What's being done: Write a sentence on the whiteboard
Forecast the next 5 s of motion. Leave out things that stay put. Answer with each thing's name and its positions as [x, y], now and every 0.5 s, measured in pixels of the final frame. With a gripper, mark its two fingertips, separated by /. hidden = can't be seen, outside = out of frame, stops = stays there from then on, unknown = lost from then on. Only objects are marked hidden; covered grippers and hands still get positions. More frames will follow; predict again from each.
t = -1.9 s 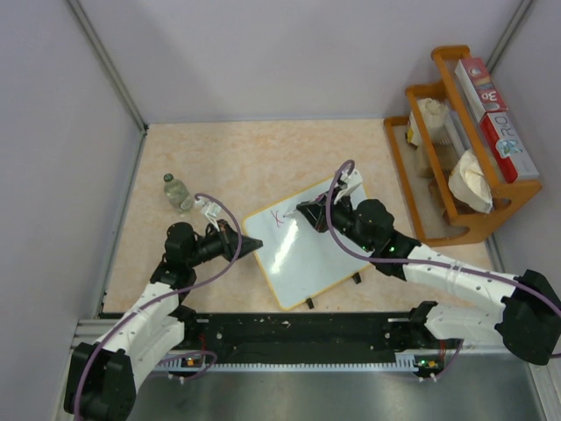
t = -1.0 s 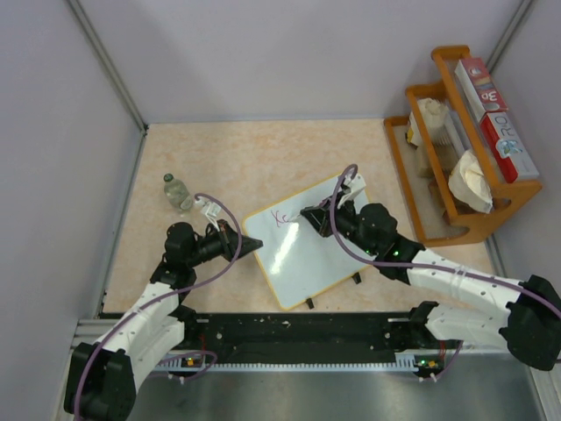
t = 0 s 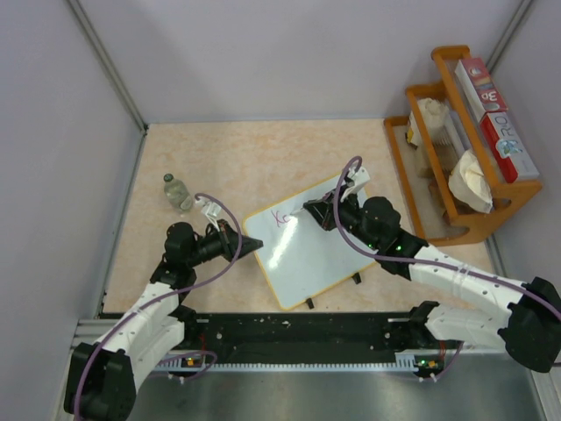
robot's right gripper: [306, 203]/[307, 202] [307, 202]/[309, 201] [309, 198]/[311, 198] [307, 201]/[308, 200] [310, 207]/[311, 206] [311, 204]/[312, 203] [314, 196]/[315, 195] [311, 197]/[313, 196] [315, 206]/[317, 205] [318, 212]/[319, 211] [314, 195]/[316, 195]

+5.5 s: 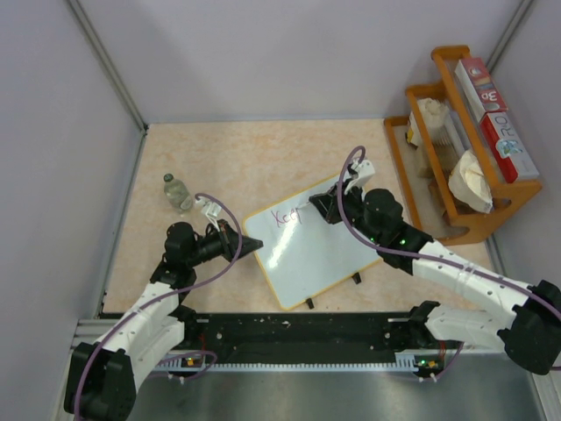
magenta marker pen: [319, 196] [320, 195] [322, 196] [328, 196] [335, 194] [343, 195] [349, 201] [355, 205] stops
robot's left gripper: [261, 243]/[261, 243] [261, 243]/[261, 243] [261, 243]/[261, 243] [261, 243]/[261, 243] [261, 243]/[261, 243] [258, 244]/[261, 246] [248, 247]/[262, 254] [258, 245]/[266, 248] [271, 249]/[271, 249] stops
robot's right gripper: [312, 197]/[314, 196] [313, 195]/[314, 194] [317, 197]/[318, 197] [317, 200]/[319, 200] [318, 203]/[319, 203] [337, 196]/[338, 196] [347, 202]/[348, 202] [347, 204]/[349, 204] stops

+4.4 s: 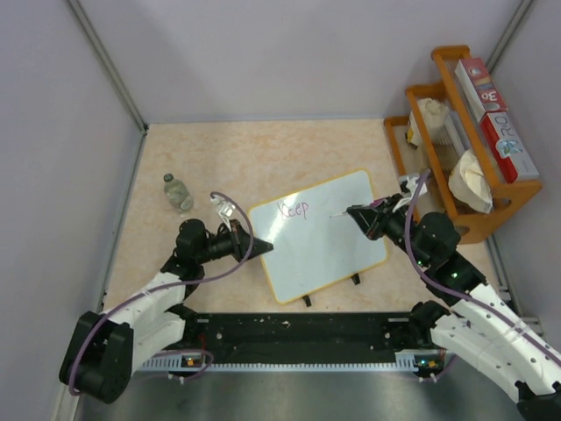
magenta marker pen: [358, 208] [353, 207] [353, 208] [351, 206] [349, 203] [343, 195] [335, 184] [333, 186] [335, 194] stops
robot's right gripper: [350, 207]/[351, 206] [346, 206]/[347, 205] [345, 207]/[346, 206] [345, 207]/[346, 206] [344, 204]/[345, 204] [336, 186]/[338, 186] [328, 185]/[329, 184] [326, 186]/[327, 185] [328, 195]/[330, 195] stops

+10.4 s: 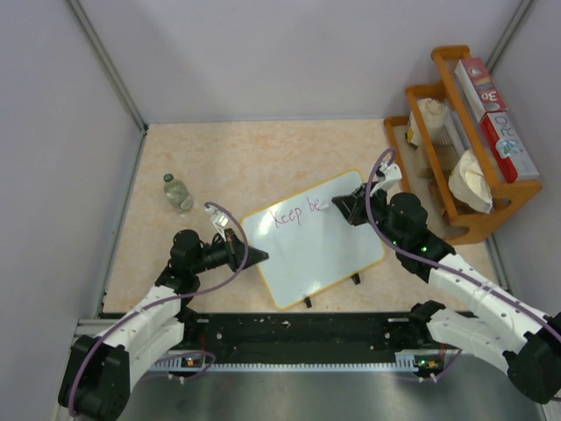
magenta marker pen: [342, 197] [346, 195] [351, 195] [351, 194] [350, 193] [349, 190] [345, 184] [343, 182] [345, 191] stops
robot's right gripper: [335, 198]/[337, 197] [340, 196]/[341, 195] [344, 195]/[346, 194] [345, 194]/[346, 194] [345, 194]/[347, 193] [343, 189]/[344, 189] [337, 179]/[339, 179] [337, 183]/[338, 182] [339, 192]/[340, 192] stops

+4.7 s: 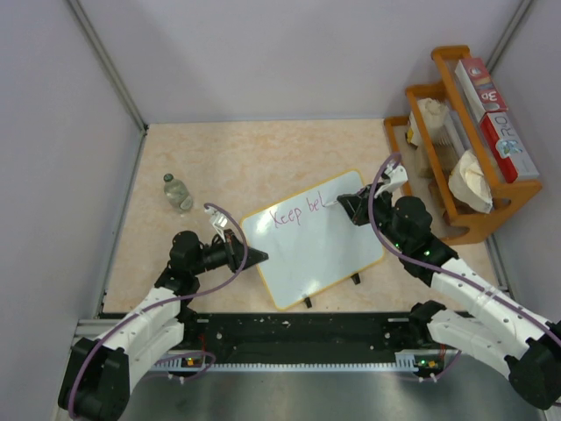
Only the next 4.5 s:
magenta marker pen: [346, 196] [349, 192] [348, 186] [348, 187] [350, 194] [350, 191] [347, 184] [352, 181] [354, 187] [356, 190]
robot's right gripper: [341, 196]/[342, 195] [343, 192]/[344, 191] [342, 186]/[343, 186] [342, 187]/[344, 187] [345, 195]/[346, 195] [346, 187]/[348, 187] [340, 183]/[342, 183] [347, 180]/[348, 180] [348, 187]/[349, 187] [351, 189]/[352, 189]

